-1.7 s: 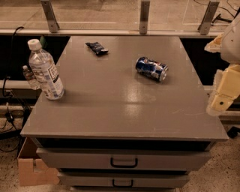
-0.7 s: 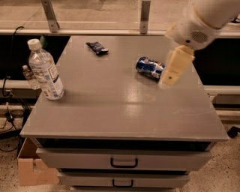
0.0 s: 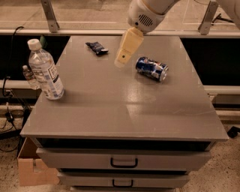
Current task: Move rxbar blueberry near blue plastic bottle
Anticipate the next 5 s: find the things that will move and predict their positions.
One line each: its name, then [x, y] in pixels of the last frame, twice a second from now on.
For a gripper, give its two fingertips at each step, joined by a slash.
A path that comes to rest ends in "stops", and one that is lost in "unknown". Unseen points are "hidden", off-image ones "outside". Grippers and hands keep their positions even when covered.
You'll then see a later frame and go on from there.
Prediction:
dark blue snack bar: [97, 48] [97, 48] [97, 48] [97, 48] [97, 48] [97, 48] [97, 48] [97, 48] [97, 48] [94, 50] [91, 50]
robot gripper: [119, 65]/[125, 34] [117, 65]/[123, 35] [101, 60]/[109, 33] [81, 53]/[90, 30] [73, 49]/[82, 30] [73, 49]/[83, 32] [76, 50]/[88, 35] [79, 51]/[90, 38] [82, 51]/[92, 40] [87, 51]/[93, 44] [90, 49]/[92, 45]

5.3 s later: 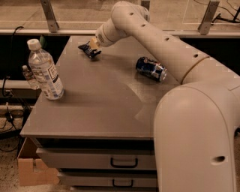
dark blue snack bar: [90, 50] [87, 49] [82, 57] [75, 67] [73, 74] [73, 79] [74, 80] [78, 84] stops
robot gripper: [91, 48]/[92, 44] [89, 46]/[90, 43] [84, 54]/[85, 50] [77, 64]/[79, 60] [74, 70]/[76, 67] [73, 74]/[75, 71] [75, 76]/[76, 72] [73, 82]/[79, 68] [75, 87]/[81, 64] [82, 82]/[89, 60] [106, 68]/[114, 48]

